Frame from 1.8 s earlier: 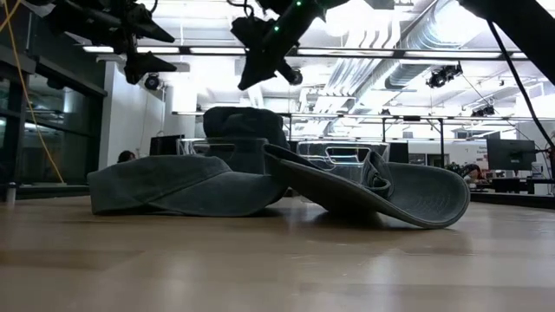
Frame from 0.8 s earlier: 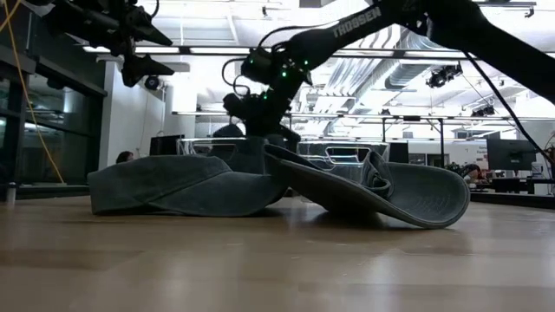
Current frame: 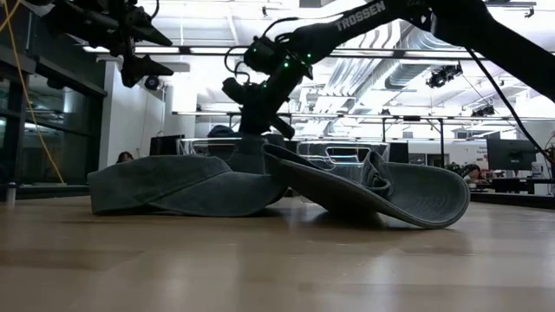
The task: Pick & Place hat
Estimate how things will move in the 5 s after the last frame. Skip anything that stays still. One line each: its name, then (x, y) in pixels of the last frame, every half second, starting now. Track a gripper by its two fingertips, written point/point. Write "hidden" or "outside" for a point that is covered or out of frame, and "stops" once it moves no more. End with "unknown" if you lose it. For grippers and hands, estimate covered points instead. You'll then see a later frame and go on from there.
robot's left gripper: (171, 70)/(171, 44) (170, 71)/(170, 45) (168, 72)/(169, 46) (160, 63)/(159, 36) (128, 63)/(125, 32) (117, 50)/(109, 14) (115, 50)/(105, 13) (110, 50)/(99, 12) (110, 49)/(97, 11) (105, 51)/(90, 12) (105, 57)/(91, 21)
robot's right gripper: (235, 141)/(235, 141) (237, 106)/(237, 106) (242, 32)/(242, 32) (249, 22)/(249, 22) (254, 48)/(254, 48) (310, 62)/(310, 66) (292, 59)/(299, 93) (270, 20)/(282, 56) (237, 95)/(263, 113) (257, 119)/(285, 127) (276, 143)/(297, 142)

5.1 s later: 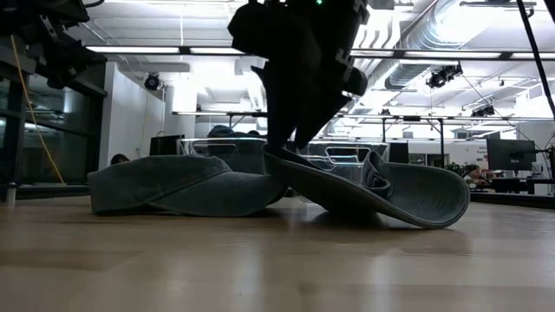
gray baseball cap: (366, 187) (372, 189) (371, 168) (370, 147) (369, 127) (353, 94) (337, 61) (335, 35) (321, 19) (304, 7) hidden
robot's left gripper: (105, 57)/(91, 21) (106, 60)/(93, 25) (106, 60)/(93, 25) (105, 60)/(93, 24) (105, 60)/(93, 24) (104, 61)/(92, 25) (103, 61)/(91, 25) (103, 55)/(90, 18) (129, 36)/outside (158, 19)/outside outside
robot's right gripper: (278, 153)/(300, 150) (287, 197)/(311, 191) (309, 214)/(319, 213) (303, 188)/(305, 188) (304, 119)/(307, 120) (292, 91)/(295, 92) (284, 43)/(287, 45) outside outside outside outside

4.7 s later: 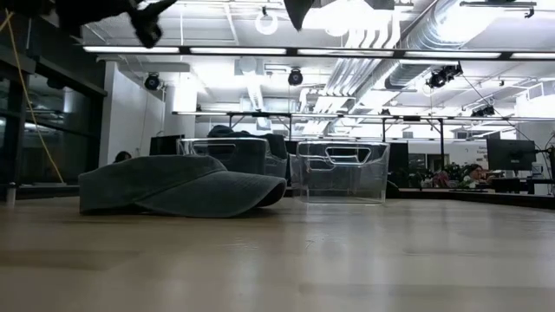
gray baseball cap: (301, 3) hidden hidden hidden hidden hidden hidden hidden hidden hidden (321, 0)

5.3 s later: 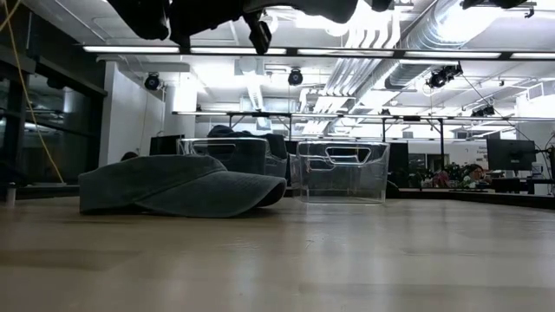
gray baseball cap: (312, 0) (308, 2) (307, 4) (306, 6) (306, 8) (306, 10) (305, 12) (305, 15) (304, 20) (313, 38) (329, 62)
robot's left gripper: outside outside outside outside outside (286, 0)/(286, 0) (286, 4)/(286, 4) (286, 6)/(285, 2) outside (257, 2)/outside (239, 8)/outside
robot's right gripper: outside outside outside outside outside outside outside outside outside outside (339, 6)/(338, 7)

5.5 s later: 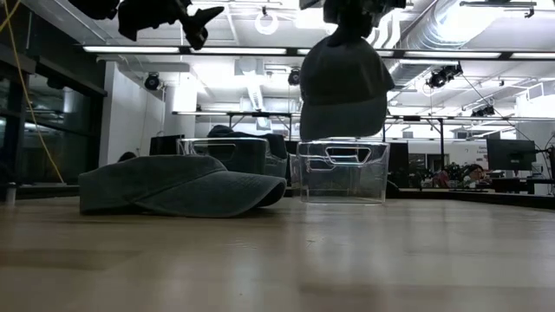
gray baseball cap: (344, 87) (339, 107) (335, 127) (330, 139) (330, 152) (329, 158) stops
robot's left gripper: (219, 6)/outside (207, 0)/outside outside outside outside outside outside outside outside (196, 8)/outside (190, 19)/outside
robot's right gripper: (328, 45)/(328, 45) (322, 47)/(322, 48) (319, 86)/(318, 87) (313, 97)/(312, 98) (311, 122)/(311, 122) (314, 141)/(314, 141) (312, 139)/(313, 141) (314, 132)/(318, 135) (322, 113)/(326, 116) (326, 109)/(327, 109) (343, 108)/(343, 108)

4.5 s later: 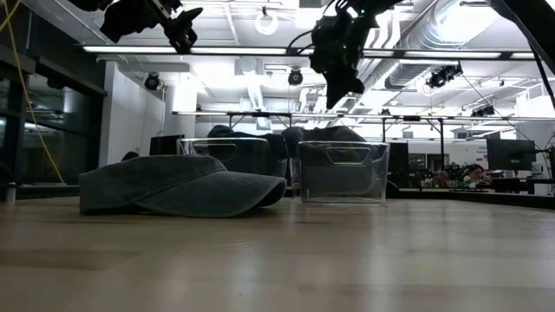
clear plastic bin: (341, 172) (341, 172) (341, 172) (341, 172) (336, 172) stops
robot's left gripper: (196, 8)/outside (190, 19)/outside (183, 21)/outside stops
robot's right gripper: (326, 109)/(327, 109) (343, 108)/(343, 108) (358, 128)/(358, 128) (358, 140)/(358, 140) (344, 154)/(344, 154) (335, 163)/(335, 163) (336, 169)/(336, 169) (340, 147)/(340, 147) (315, 136)/(315, 136) (316, 154)/(316, 154) (322, 174)/(322, 174)

